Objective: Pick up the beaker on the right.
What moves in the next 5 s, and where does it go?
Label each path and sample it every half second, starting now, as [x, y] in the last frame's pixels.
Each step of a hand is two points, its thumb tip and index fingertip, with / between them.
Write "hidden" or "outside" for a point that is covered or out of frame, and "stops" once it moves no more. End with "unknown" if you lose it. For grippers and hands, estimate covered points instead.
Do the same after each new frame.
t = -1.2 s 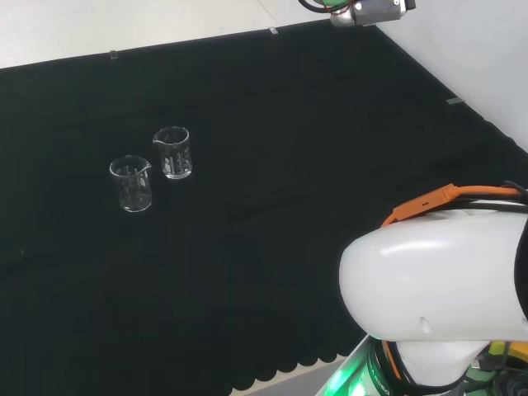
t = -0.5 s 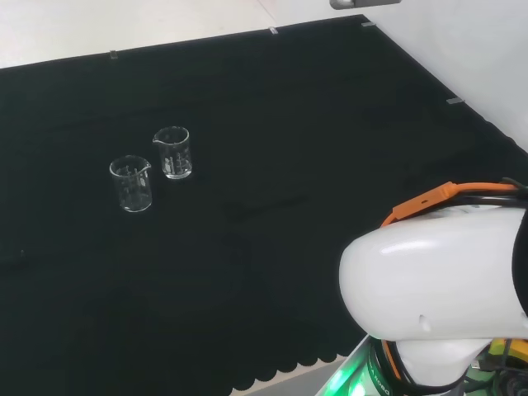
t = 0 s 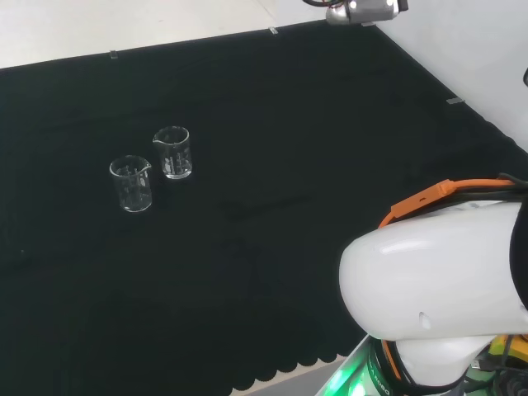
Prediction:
black and white robot hand: outside [257, 8]/[269, 0] [249, 43]/[259, 2] [241, 64]/[247, 23] [232, 84]/[234, 43] [217, 104]/[216, 65] [201, 122]/[196, 85] [197, 132]/[191, 95] [193, 142]/[187, 104] [187, 147]/[180, 109] [180, 152]/[172, 113]

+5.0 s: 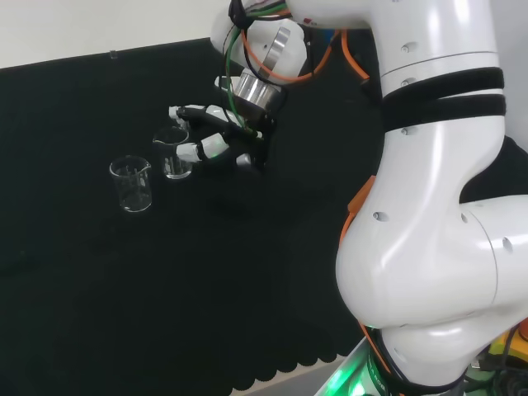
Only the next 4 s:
clear glass beaker: [173, 153] [173, 153] [173, 153] [173, 153] [173, 153] [173, 153] [172, 154] [172, 149] [179, 141]
black and white robot hand: [180, 152]/[172, 113] [177, 155]/[168, 118] [173, 157]/[165, 120] [169, 158]/[161, 123] [166, 158]/[158, 124] [164, 157]/[157, 124] [163, 162]/[158, 133] [161, 157]/[158, 133] [167, 150]/[163, 125]

